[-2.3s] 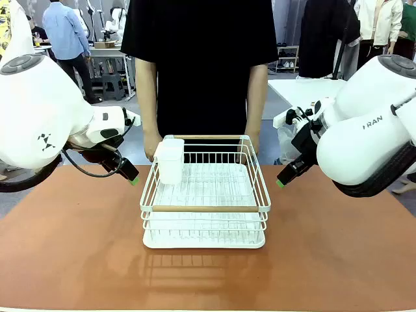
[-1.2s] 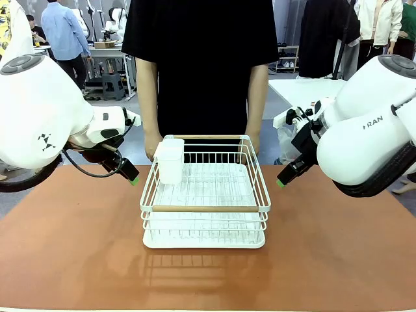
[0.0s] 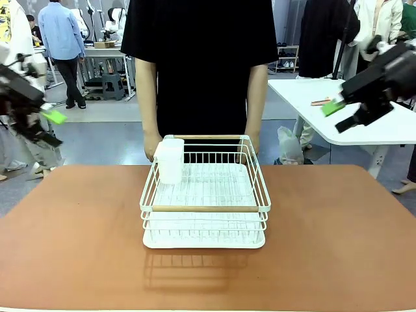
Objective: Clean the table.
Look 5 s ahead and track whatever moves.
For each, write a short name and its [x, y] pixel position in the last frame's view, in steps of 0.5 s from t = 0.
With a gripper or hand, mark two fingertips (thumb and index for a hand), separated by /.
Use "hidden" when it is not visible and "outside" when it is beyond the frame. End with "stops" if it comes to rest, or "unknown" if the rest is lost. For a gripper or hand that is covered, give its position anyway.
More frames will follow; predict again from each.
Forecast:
pink lint roller: [330, 102] [330, 102] [330, 102] [330, 102] [330, 102] [330, 102] [330, 102] [330, 102] [330, 102] [350, 95] [280, 75]
hand on the left: [161, 156]/[154, 162] [161, 156]/[154, 162] [161, 156]/[154, 162] [161, 156]/[155, 162] [163, 155]/[157, 161] [168, 154]/[162, 160] [196, 157]/[191, 162] [236, 158]/[230, 164] [268, 155]/[263, 162] [274, 141]/[271, 148] [253, 70]/[252, 76]
hand on the right: [242, 156]/[244, 163] [242, 156]/[244, 163] [242, 156]/[244, 163] [242, 156]/[245, 163] [244, 154]/[247, 161] [247, 149]/[251, 155] [279, 125]/[285, 129] [301, 101]/[310, 103] [310, 102]/[320, 101] [333, 91]/[340, 94] [294, 64]/[286, 75]
robot's left gripper: [61, 125]/[59, 146] [1, 120]/[7, 151] outside outside outside stops
robot's right gripper: [340, 129]/[329, 112] [412, 136]/outside outside outside stops

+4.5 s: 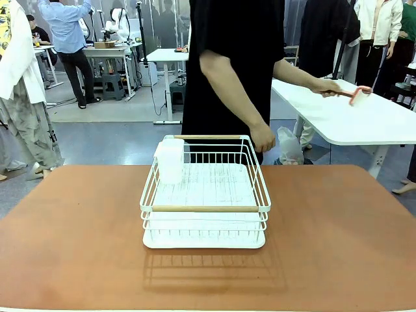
pink lint roller: [350, 95] [280, 75] [191, 86] [149, 96] [99, 105] [68, 110] [70, 109] [64, 107] [58, 107] stops
hand on the left: [274, 141]/[271, 148] [253, 70]/[252, 76] [184, 73]/[183, 82] [146, 90]/[147, 99] [95, 99]/[90, 111] [62, 103]/[51, 116] [65, 101]/[53, 114] [58, 99]/[45, 111] [52, 97]/[39, 109] [51, 98]/[37, 111] [50, 99]/[36, 113]
hand on the right: [333, 91]/[340, 94] [294, 64]/[286, 75] [189, 67]/[195, 73] [163, 74]/[170, 82] [222, 120]/[227, 126] [267, 161]/[270, 164] [257, 159]/[261, 164] [250, 158]/[253, 163] [244, 157]/[247, 163] stops
robot's left gripper: outside outside outside outside outside outside outside outside [6, 57]/outside [27, 69]/[9, 103] [32, 80]/[12, 111]

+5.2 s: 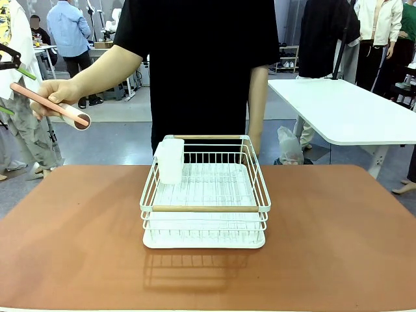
white wire dish rack: [205, 192] [205, 192] [205, 192] [205, 192] [205, 192] [205, 192] [205, 192] [204, 190] [203, 177] [208, 114] [208, 106]
hand on the left: [50, 99]/[35, 113] [52, 100]/[36, 114] [62, 109]/[47, 121] [85, 129]/[72, 137] [107, 149]/[97, 154] [144, 157]/[138, 162] [151, 162]/[148, 170] [154, 161]/[147, 173] [152, 151]/[143, 164] [156, 111]/[147, 123] [167, 102]/[160, 116]
hand on the right: [243, 156]/[246, 163] [243, 156]/[246, 163] [243, 156]/[246, 163] [242, 156]/[245, 163] [241, 156]/[245, 163] [239, 157]/[243, 164] [255, 163]/[256, 171] [250, 166]/[258, 174] [231, 151]/[248, 161] [232, 106]/[244, 118] [233, 100]/[247, 111]
robot's left gripper: [34, 80]/[13, 112] [34, 96]/[30, 103] [32, 100]/[32, 101] [35, 97]/[30, 104] [36, 98]/[30, 105] [36, 98]/[30, 105] [36, 98]/[30, 105] [36, 98]/[30, 105] [36, 98]/[30, 105] [36, 98]/[30, 105] [37, 90]/[31, 96]

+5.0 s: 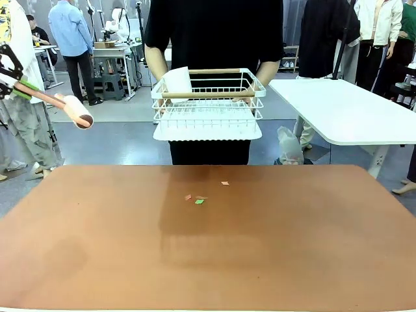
white wire dish rack: [208, 106] [209, 103] [205, 98] [194, 95] [195, 93] [202, 92] [204, 91] [204, 90] [204, 88] stops
pink lint roller: [61, 105] [79, 124] [86, 139] [92, 153] [113, 179] [120, 181] [127, 181] [138, 186] [152, 189] [166, 191] [186, 193]
green paper scrap: [199, 201] [199, 201] [199, 201] [199, 201] [199, 201] [199, 201] [199, 201] [199, 201] [199, 201] [199, 201] [210, 200]
hand on the left: [167, 102]/[160, 116] [171, 98]/[164, 112] [170, 93]/[164, 107] [163, 89]/[155, 102] [165, 88]/[158, 101] [172, 87]/[165, 100] [174, 86]/[167, 99] [172, 85]/[165, 98] [171, 84]/[163, 96] [169, 82]/[162, 93] [168, 82]/[161, 93]
hand on the right: [233, 100]/[247, 111] [235, 99]/[249, 109] [231, 95]/[244, 105] [218, 90]/[230, 100] [219, 89]/[231, 99] [226, 88]/[238, 98] [228, 88]/[240, 97] [227, 87]/[239, 96] [226, 85]/[239, 95] stops
robot's left gripper: [37, 90]/[31, 96] [60, 105]/[56, 109] [63, 133]/[59, 137] [68, 138]/[63, 142] [95, 166]/[91, 170] [102, 167]/[98, 170] [110, 167]/[108, 169] [118, 174]/[115, 176] [128, 177]/[124, 181] [149, 179]/[145, 183] [179, 181]/[174, 185]

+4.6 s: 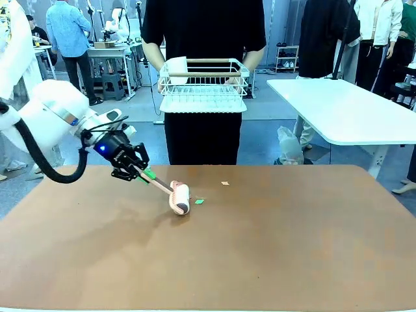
white wire dish rack: [203, 86] [203, 86] [203, 86] [196, 85] [170, 80] [173, 81] [189, 82] [198, 84] stops
pink lint roller: [169, 192] [190, 194] [212, 195] [219, 193] [171, 178] [131, 174] [129, 174] [135, 173] [137, 174] [147, 175] [162, 175]
pink paper scrap: [188, 197] hidden hidden hidden hidden hidden hidden hidden [147, 171] [162, 172] hidden
green paper scrap: [199, 201] [213, 199] [226, 197] [237, 195] hidden hidden hidden hidden hidden [165, 173] [179, 174]
hand on the left: [169, 82]/[161, 93] [168, 82]/[161, 93] [167, 82]/[160, 93] [163, 81]/[156, 92] [150, 76]/[144, 87] [152, 77]/[145, 88] [157, 78]/[151, 92] [161, 81]/[154, 94] [162, 80]/[156, 94] stops
hand on the right: [225, 83]/[238, 93] [224, 83]/[237, 93] [223, 83]/[237, 93] [219, 82]/[231, 93] [203, 78]/[213, 93] [205, 80]/[216, 93] [214, 80]/[227, 92] [218, 80]/[231, 91] stops
robot's left gripper: [154, 179]/[150, 183] [186, 183]/[181, 187] [214, 191]/[209, 194] [208, 177]/[204, 182] [151, 161]/[148, 167] [108, 160]/[105, 164] [110, 160]/[107, 165] [118, 159]/[115, 163] [121, 161]/[118, 165] [130, 162]/[126, 166] [150, 165]/[147, 169]

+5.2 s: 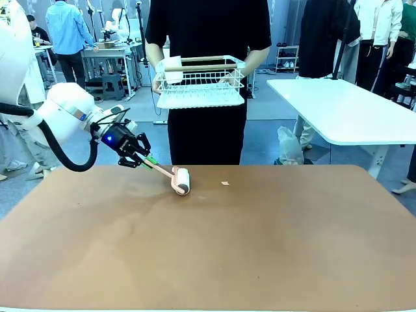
white wire dish rack: [200, 83] [200, 82] [201, 82] [203, 83] [207, 84] [210, 84] [212, 85] [211, 85] [205, 86] [195, 87] [180, 91]
pink lint roller: [169, 175] [180, 175] [194, 175] [207, 174] [219, 173] [228, 171] [215, 162] [178, 152] [125, 153] [88, 153] [80, 150]
pink paper scrap: hidden hidden [206, 169] hidden hidden [235, 163] [226, 155] [192, 146] [140, 147] [103, 147] [95, 145]
green paper scrap: [188, 175] [197, 173] [208, 172] hidden hidden [236, 166] [228, 158] [194, 149] [142, 152] [106, 153] [97, 151]
hand on the left: [162, 79]/[157, 92] [163, 79]/[158, 92] [163, 79]/[158, 92] [165, 79]/[160, 92] [168, 80]/[162, 93] [171, 80]/[165, 94] [172, 80]/[166, 94] [171, 81]/[165, 94] [166, 81]/[160, 94] [159, 84]/[152, 96] [149, 87]/[141, 100]
hand on the right: [220, 80]/[233, 89] [220, 80]/[233, 89] [220, 80]/[234, 89] [222, 80]/[235, 90] [224, 81]/[238, 91] [227, 81]/[240, 91] [229, 81]/[241, 91] [228, 81]/[240, 92] [224, 82]/[237, 93] [218, 83]/[231, 95] [210, 86]/[223, 100]
robot's left gripper: [156, 165]/[152, 169] [168, 166]/[164, 170] [181, 165]/[177, 169] [194, 165]/[190, 169] [207, 166]/[203, 170] [216, 164]/[212, 168] [202, 147]/[199, 152] [157, 138]/[154, 143] [98, 139]/[94, 143] [63, 132]/[58, 135] [61, 134]/[55, 137]

